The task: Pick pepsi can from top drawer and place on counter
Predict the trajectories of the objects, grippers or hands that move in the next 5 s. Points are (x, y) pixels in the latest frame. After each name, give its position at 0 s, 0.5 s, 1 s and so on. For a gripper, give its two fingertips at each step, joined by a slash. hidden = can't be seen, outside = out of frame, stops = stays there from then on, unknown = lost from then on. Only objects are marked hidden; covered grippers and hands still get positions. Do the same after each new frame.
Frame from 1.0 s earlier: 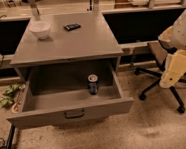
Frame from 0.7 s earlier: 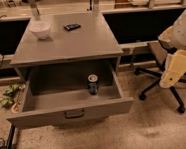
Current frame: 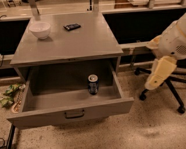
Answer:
robot gripper: (148, 88)/(147, 46) (131, 90)/(132, 52) (114, 93)/(117, 58) (102, 94)/(106, 62) (100, 93)/(105, 63) (98, 91)/(104, 64) (94, 90)/(102, 65) (91, 91)/(100, 66) (89, 93)/(97, 68) (86, 90)/(91, 72) (85, 87)/(87, 77)

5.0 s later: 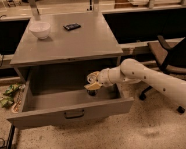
blue Pepsi can: (92, 86) (92, 78) (90, 67) (91, 61) (92, 46) (90, 41) (87, 35) (86, 29) (89, 22) (89, 27) (87, 32)
robot gripper: (85, 87)/(87, 77) (85, 80)/(87, 70) (83, 69)/(84, 59) (84, 63)/(84, 53) (86, 49)/(85, 37) (84, 42)/(83, 31) (82, 36)/(81, 26) (81, 28)/(81, 20) (83, 20)/(84, 12) (82, 25)/(84, 17) (79, 29)/(82, 21)

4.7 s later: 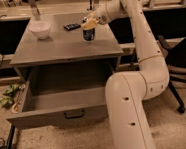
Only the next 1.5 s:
blue Pepsi can: (89, 29) (86, 33) stops
robot gripper: (82, 26)/(83, 19) (78, 31)/(81, 22) (81, 32)/(85, 16) (85, 32)/(90, 10)

